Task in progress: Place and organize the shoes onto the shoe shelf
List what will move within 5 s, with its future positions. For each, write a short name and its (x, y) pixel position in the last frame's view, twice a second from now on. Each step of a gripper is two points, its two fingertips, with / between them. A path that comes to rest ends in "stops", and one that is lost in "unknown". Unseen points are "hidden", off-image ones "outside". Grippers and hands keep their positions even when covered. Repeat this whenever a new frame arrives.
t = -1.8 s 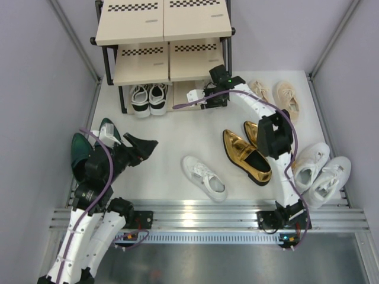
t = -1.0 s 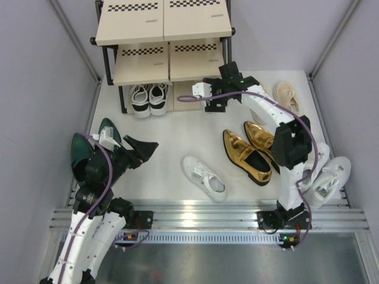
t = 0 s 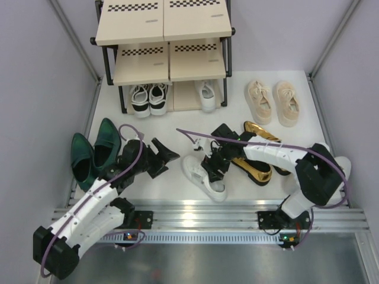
white sneaker: (204, 178) (197, 163) (197, 160) (187, 156) (193, 155) (193, 153) (193, 144) (190, 126) (186, 106) (186, 100) (187, 98)
left gripper: (180, 156)/(168, 169) (191, 160)/(179, 172) (192, 155)/(183, 166) (182, 154)/(174, 162) (189, 152)/(180, 159) (191, 149)/(181, 156) (173, 131)/(163, 146) (161, 134)/(152, 151) (152, 145)/(144, 162) (149, 147)/(142, 165) (149, 147)/(142, 165)
right gripper: (211, 181)/(221, 179) (206, 166)/(214, 163) (205, 164)/(214, 160) (218, 164)/(214, 144) (224, 183)/(211, 151) (209, 178)/(202, 159) (204, 168)/(194, 158) (199, 149)/(188, 142) (194, 128)/(184, 122) (193, 121)/(183, 116) (194, 119)/(183, 114)

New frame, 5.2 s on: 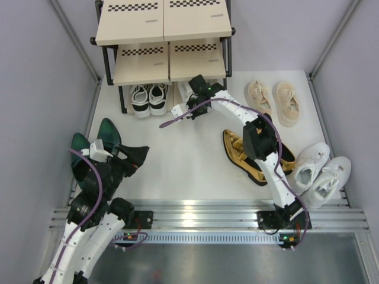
left gripper: (149, 147)/(142, 165) (149, 147)/(142, 165) (150, 148)/(142, 165) (153, 147)/(145, 163) (154, 147)/(146, 161) (154, 146)/(145, 162) (153, 146)/(145, 163) (153, 147)/(145, 163) (155, 147)/(147, 162) (160, 148)/(151, 162) (167, 153)/(156, 165)
right gripper: (194, 118)/(184, 113) (196, 115)/(185, 111) (200, 115)/(184, 111) (206, 107)/(208, 109) (213, 107)/(224, 112) (214, 114)/(223, 117) (208, 113)/(216, 116) (205, 113)/(213, 116) (214, 118)/(226, 121) (232, 131)/(248, 133) (250, 151)/(264, 156)

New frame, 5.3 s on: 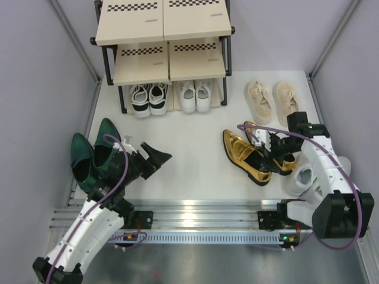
gold loafer: (247, 157) (245, 158) (244, 158) (232, 161) (218, 164) (206, 158) (200, 154) (199, 151) (200, 146) (200, 141) (200, 140)
left gripper: (172, 156)/(160, 167) (176, 155)/(167, 168) (181, 154)/(174, 169) (190, 149)/(183, 162) (200, 144)/(192, 153) (186, 141)/(179, 150) (180, 139)/(172, 148) (179, 138)/(172, 147) (178, 136)/(172, 146) stops
right gripper: (261, 164)/(274, 172) (254, 159)/(265, 162) (248, 153)/(255, 152) (239, 154)/(245, 151) (229, 156)/(235, 153) (225, 158)/(224, 137) (233, 172)/(222, 136) (239, 185)/(223, 142) (231, 174)/(220, 137) (229, 160)/(220, 133) (227, 159)/(219, 130)

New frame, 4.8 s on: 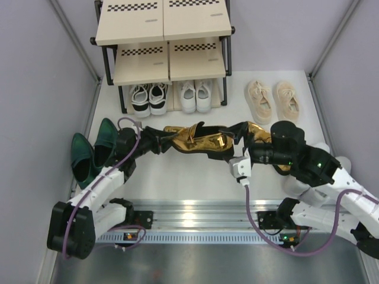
gold loafer: (200, 141) (200, 137) (201, 133) (202, 133) (203, 133) (203, 136) (203, 135) (203, 127) (203, 127) (201, 120) (202, 97)
left gripper: (178, 134)/(172, 144) (177, 134)/(172, 144) (177, 134)/(172, 144) (178, 135)/(173, 145) (179, 137)/(174, 146) (180, 132)/(174, 141) (181, 126)/(174, 135) (180, 119)/(174, 128) (179, 112)/(172, 128) (176, 106)/(171, 121) (162, 103)/(155, 116)
right gripper: (229, 160)/(220, 130) (225, 156)/(218, 130) (222, 153)/(217, 129) (223, 152)/(218, 130) (224, 151)/(220, 131) (226, 151)/(231, 131) (223, 150)/(238, 131) (217, 145)/(237, 125) (217, 145)/(237, 125) (214, 138)/(235, 119) (213, 115)/(232, 98)

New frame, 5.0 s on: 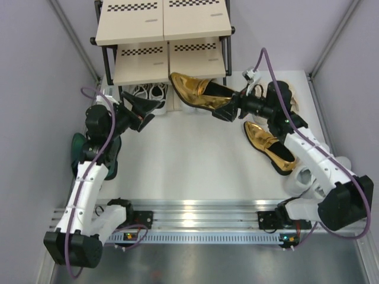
gold loafer: (203, 95) (193, 71) (189, 56) (188, 56) (187, 56) (186, 56) stops
left gripper: (161, 102)/(154, 116) (152, 114)/(146, 126) (150, 118)/(144, 131) (150, 120)/(144, 133) (149, 121)/(143, 134) (148, 122)/(143, 135) (147, 124)/(142, 136) (148, 125)/(142, 138) (160, 133)/(151, 145) (178, 139)/(168, 150) (196, 143)/(185, 153)
right gripper: (213, 114)/(232, 96) (198, 91)/(212, 77) (189, 74)/(201, 67) (182, 76)/(199, 71) (178, 77)/(198, 72) (177, 77)/(199, 73) (174, 76)/(201, 77) (188, 84)/(200, 96) (267, 129)/(283, 136) (276, 138)/(288, 145) (278, 144)/(286, 151)

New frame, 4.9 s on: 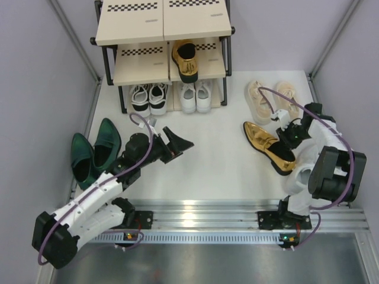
gold loafer: (269, 148) (252, 152) (241, 152) (216, 147) (209, 146) (210, 141) (210, 137) (209, 138) (207, 137) (217, 121) (227, 106)
left gripper: (194, 144)/(182, 153) (214, 136)/(200, 148) (221, 134)/(210, 144) (194, 136)/(186, 146) (185, 135)/(177, 145) (187, 129)/(177, 139) (187, 124)/(177, 135) (186, 123)/(175, 136) (187, 118)/(171, 140) (177, 119)/(165, 136) (167, 119)/(158, 132)
right gripper: (281, 144)/(288, 151) (263, 148)/(271, 149) (251, 148)/(259, 147) (242, 149)/(246, 133) (237, 150)/(240, 128) (235, 159)/(241, 131) (229, 159)/(239, 133) (225, 156)/(237, 134) (225, 155)/(238, 133) (232, 141)/(246, 123) (238, 127)/(255, 113)

